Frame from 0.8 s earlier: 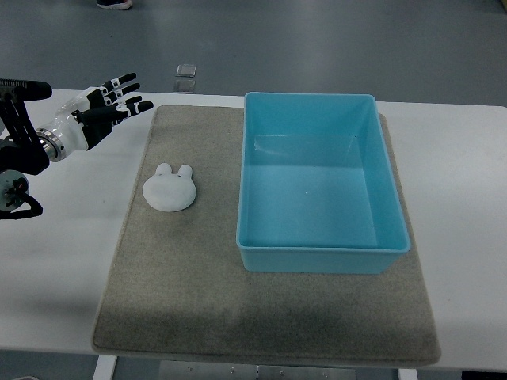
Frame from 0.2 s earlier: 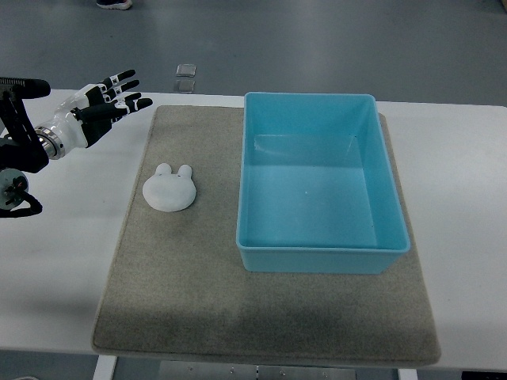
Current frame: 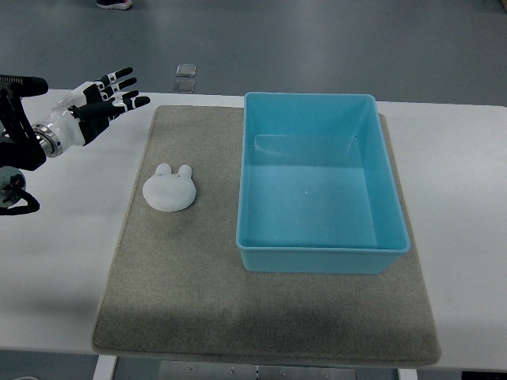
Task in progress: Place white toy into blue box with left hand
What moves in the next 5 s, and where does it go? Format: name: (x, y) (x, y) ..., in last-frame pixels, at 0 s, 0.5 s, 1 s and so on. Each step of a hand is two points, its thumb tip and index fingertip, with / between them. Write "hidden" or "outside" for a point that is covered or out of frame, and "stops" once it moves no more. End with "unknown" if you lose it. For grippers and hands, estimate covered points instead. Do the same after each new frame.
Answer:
white bunny plush toy: (170, 189) (170, 189) (170, 189) (170, 189) (170, 189) (169, 190) (168, 191) (168, 192) (164, 186) (163, 114) (242, 108)
left robot hand: (149, 100)/(132, 70) (148, 97)/(133, 65) (145, 141)/(147, 86) (141, 180)/(159, 113) (146, 204)/(179, 143) (160, 212)/(198, 158) (160, 212)/(193, 168) (161, 213)/(189, 179) (162, 201)/(180, 176) (164, 127)/(179, 101) (239, 122)/(260, 93)

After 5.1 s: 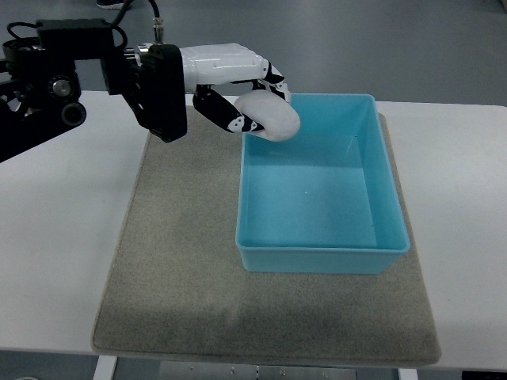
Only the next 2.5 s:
white bunny plush toy: (268, 114) (290, 160) (311, 206) (309, 209) (307, 212) (305, 215)
left robot hand: (263, 128)/(286, 98) (275, 165)/(319, 124) (288, 201)/(352, 150) (238, 141)/(275, 100) (189, 80)/(197, 50) (140, 21)/(120, 1)

